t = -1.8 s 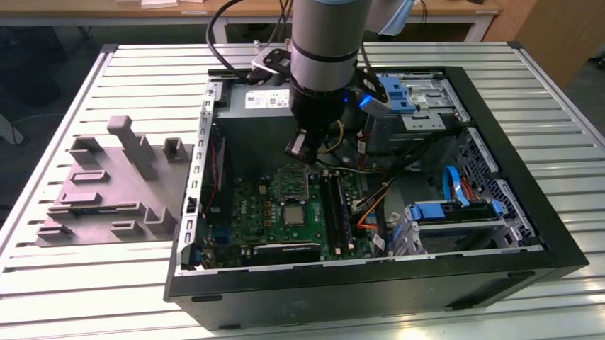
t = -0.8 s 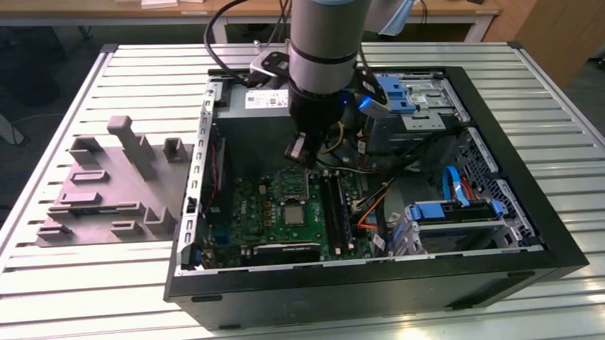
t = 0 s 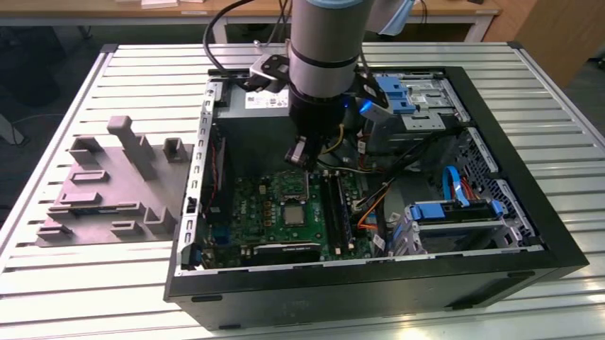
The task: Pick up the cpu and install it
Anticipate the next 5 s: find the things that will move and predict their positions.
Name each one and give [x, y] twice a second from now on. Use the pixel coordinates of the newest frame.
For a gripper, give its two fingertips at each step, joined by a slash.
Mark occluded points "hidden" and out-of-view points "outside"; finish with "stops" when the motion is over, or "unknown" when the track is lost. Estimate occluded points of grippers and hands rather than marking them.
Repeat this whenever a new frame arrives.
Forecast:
metal CPU socket load plate: [292, 185] [292, 186] [292, 187] [292, 188] [292, 190] [292, 191] [293, 205] [294, 215] stops
gripper: [312, 171]/[312, 172] [312, 174]/[312, 174] [312, 176]/[312, 176] [312, 178]/[312, 178] [313, 181]/[313, 181] [313, 184]/[313, 184] [312, 187]/[312, 187] [311, 192]/[310, 192] [309, 196]/[309, 197] stops

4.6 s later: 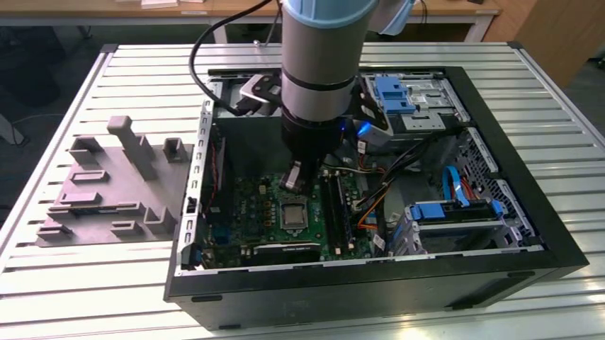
gripper: [309, 195]/[309, 196] [308, 199]/[308, 199] [308, 199]/[308, 199] [308, 199]/[308, 199] [308, 199]/[308, 199] [307, 194]/[307, 195] [310, 194]/[309, 194] [314, 190]/[314, 191] [317, 186]/[317, 187] [319, 183]/[319, 184] [322, 181]/[322, 181]

